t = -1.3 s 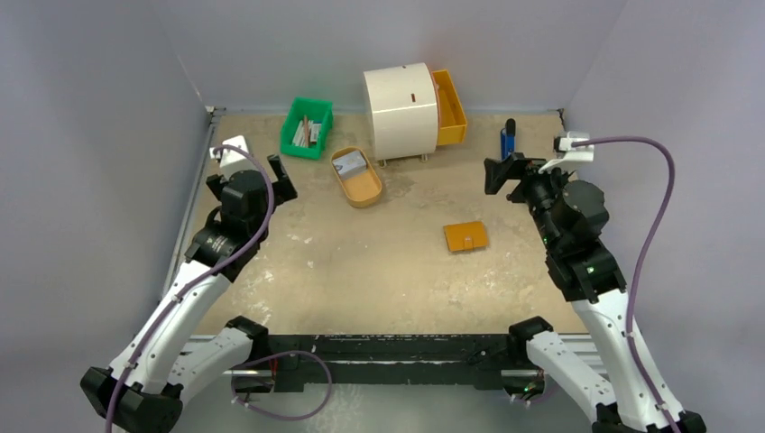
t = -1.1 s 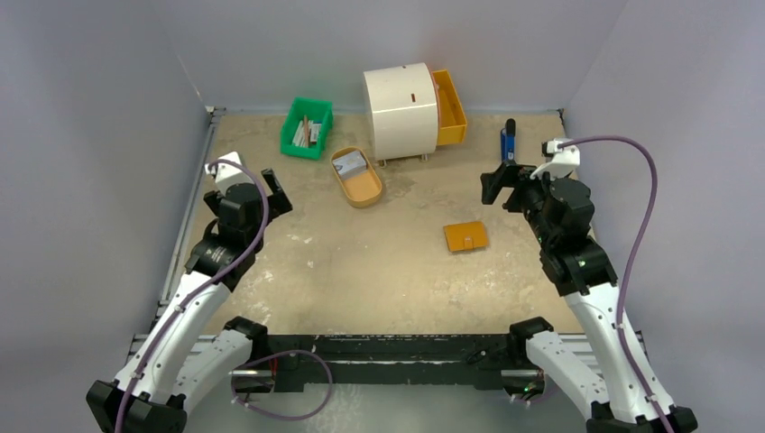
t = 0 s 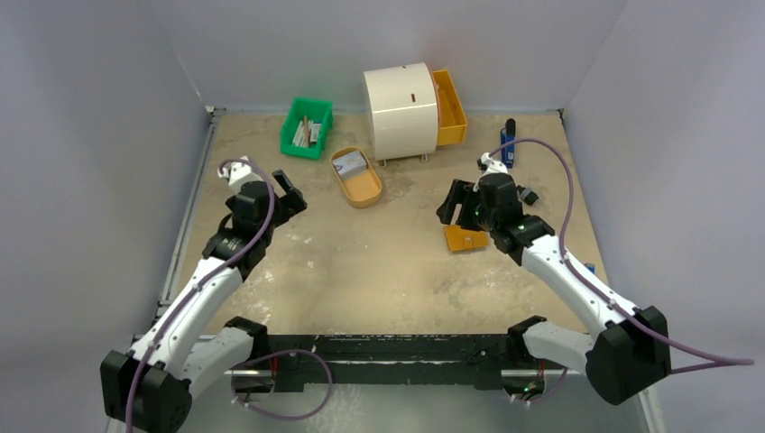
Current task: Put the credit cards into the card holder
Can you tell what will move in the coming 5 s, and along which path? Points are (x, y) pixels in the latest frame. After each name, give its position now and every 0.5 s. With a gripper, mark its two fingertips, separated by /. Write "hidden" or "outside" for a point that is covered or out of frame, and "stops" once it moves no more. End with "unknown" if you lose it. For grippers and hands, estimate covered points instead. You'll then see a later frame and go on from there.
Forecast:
orange card holder: (465, 237) (455, 237) (446, 238) (436, 238) (427, 246) (417, 253) (414, 254) (410, 254) (407, 254) (399, 260) (397, 261)
robot's left gripper: (268, 210)/(299, 193) (270, 216)/(302, 201) (270, 215)/(301, 200) (280, 213)/(311, 201) (303, 215)/(333, 208) (310, 219)/(340, 213) (306, 218)/(337, 213) (306, 220)/(336, 214) (307, 220)/(337, 214) (329, 248)/(358, 243) (358, 253)/(378, 246)
robot's right gripper: (439, 210)/(464, 215) (468, 219)/(490, 235) (469, 223)/(489, 237) (436, 230)/(454, 232) (417, 244)/(442, 240) (430, 250)/(448, 261) (430, 252)/(439, 264) (434, 250)/(437, 255) (423, 243)/(425, 243) (406, 247)/(414, 246) (396, 255)/(407, 252)

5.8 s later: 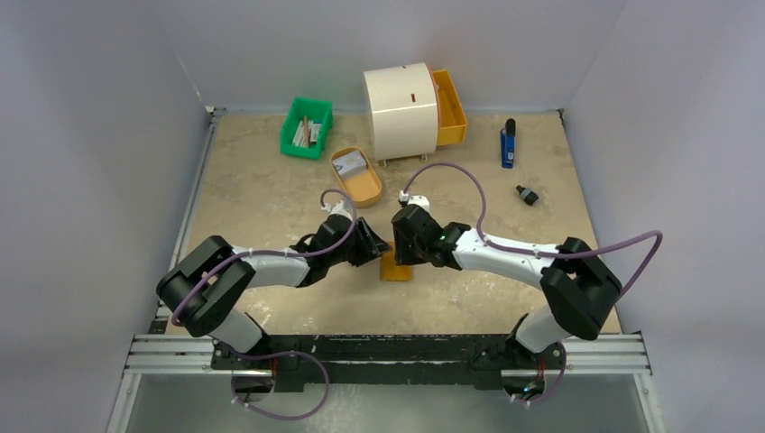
robot's right gripper: (397, 257)/(408, 255) (397, 260)/(412, 258) (397, 262)/(412, 258) (404, 260)/(410, 258) (408, 260)/(408, 260) (420, 263)/(420, 263) (410, 256)/(418, 254) (401, 259)/(414, 255) (409, 254)/(411, 253) (412, 254)/(412, 254) (428, 255)/(428, 255)

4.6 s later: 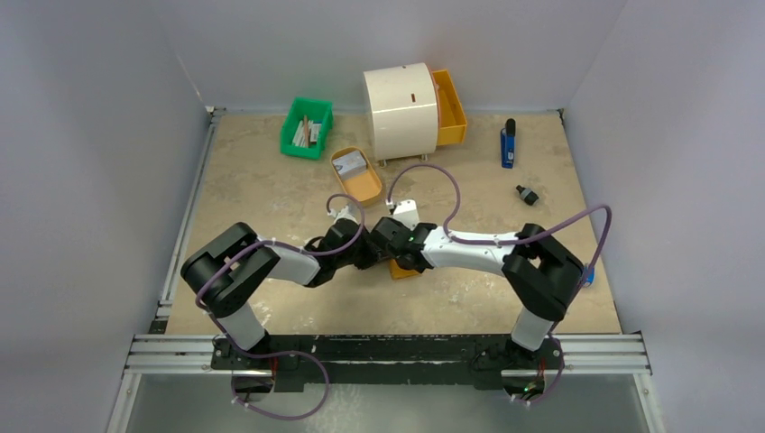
orange card holder: (403, 258) (400, 257) (397, 256) (391, 256) (385, 257) (378, 258) (374, 259) (375, 259) stops
robot's left gripper: (388, 254)/(389, 254) (387, 254)/(389, 253) (367, 259)/(387, 251) (371, 249)/(394, 241) (376, 250)/(384, 247) (369, 254)/(370, 253) (366, 256)/(367, 256) (365, 254)/(367, 253) (365, 255)/(366, 254) (357, 258)/(362, 256) (335, 255)/(353, 249)
robot's right gripper: (417, 254)/(417, 254) (427, 257)/(427, 257) (413, 251)/(413, 251) (403, 251)/(403, 251) (404, 253)/(404, 253) (425, 270)/(431, 271) (400, 247)/(414, 246) (374, 258)/(397, 256) (382, 262)/(397, 262) (399, 263)/(399, 263) (400, 264)/(400, 264)

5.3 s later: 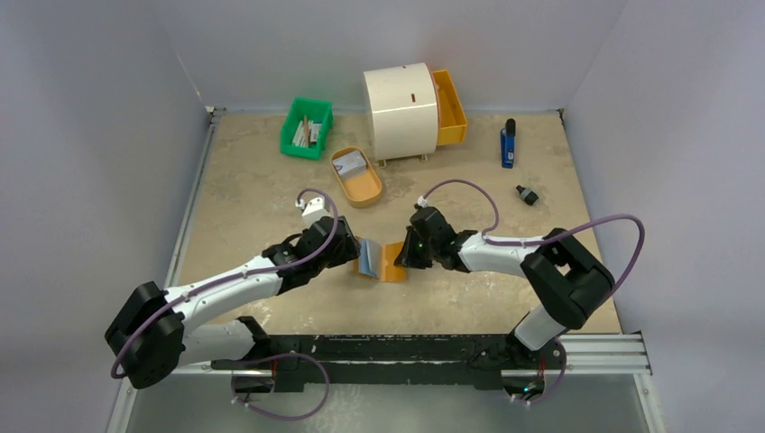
robot's left gripper: (340, 250)/(358, 245) (345, 254)/(361, 250) (366, 247)/(370, 246) (373, 246)/(374, 246) (371, 247)/(372, 247) (372, 248)/(375, 247) (373, 251)/(378, 249) (371, 251)/(381, 248) (373, 252)/(375, 251) (368, 254)/(370, 254) (367, 256)/(369, 255)
robot's right gripper: (399, 263)/(399, 263) (398, 260)/(398, 260) (397, 260)/(397, 260) (397, 260)/(398, 260) (418, 257)/(429, 258) (388, 261)/(398, 263) (392, 262)/(403, 265) (393, 261)/(404, 263) (394, 261)/(405, 264) (403, 261)/(414, 266) (402, 258)/(413, 263)

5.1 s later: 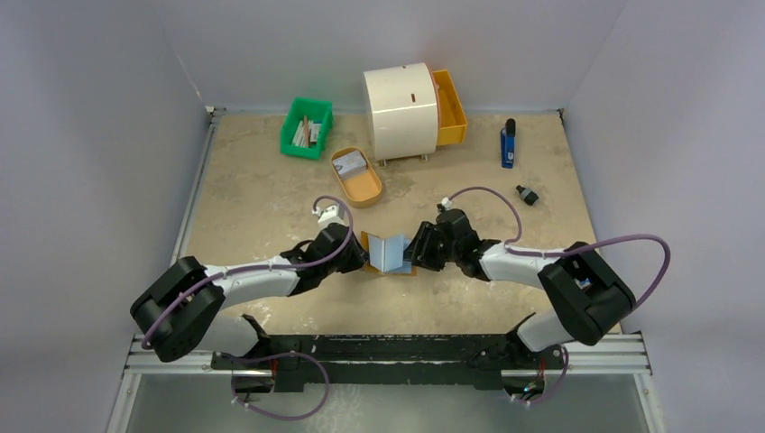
robot's left gripper: (364, 257)/(369, 255) (342, 250)/(357, 246) (379, 234)/(391, 231) (377, 254)/(385, 252) (377, 254)/(386, 252) (377, 253)/(387, 251) (378, 253)/(386, 251) (379, 252)/(380, 252) stops
robot's right gripper: (400, 257)/(411, 261) (400, 257)/(411, 261) (401, 257)/(411, 261) (407, 260)/(418, 264) (410, 253)/(421, 255) (406, 260)/(419, 262) (402, 258)/(415, 260) (404, 255)/(416, 257) (399, 249)/(402, 249) (394, 253)/(397, 254) (384, 250)/(392, 252)

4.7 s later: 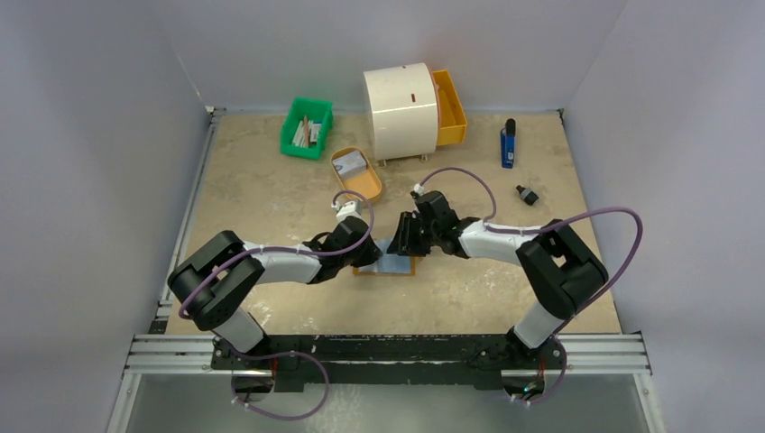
robot's left gripper: (379, 252)/(380, 252) (372, 253)/(377, 252) (363, 251)/(372, 249) (344, 251)/(354, 248) (333, 240)/(343, 237) (345, 244)/(354, 241) (332, 231)/(342, 227) (328, 192)/(341, 181) (331, 192)/(344, 184) (336, 190)/(342, 185) (345, 193)/(347, 191)
robot's right gripper: (389, 250)/(397, 252) (383, 251)/(387, 251) (379, 247)/(383, 248) (363, 246)/(371, 247) (361, 253)/(369, 253) (360, 252)/(369, 253) (369, 249)/(379, 250) (388, 239)/(399, 239) (399, 239)/(411, 239) (405, 238)/(417, 237) (411, 240)/(423, 239)

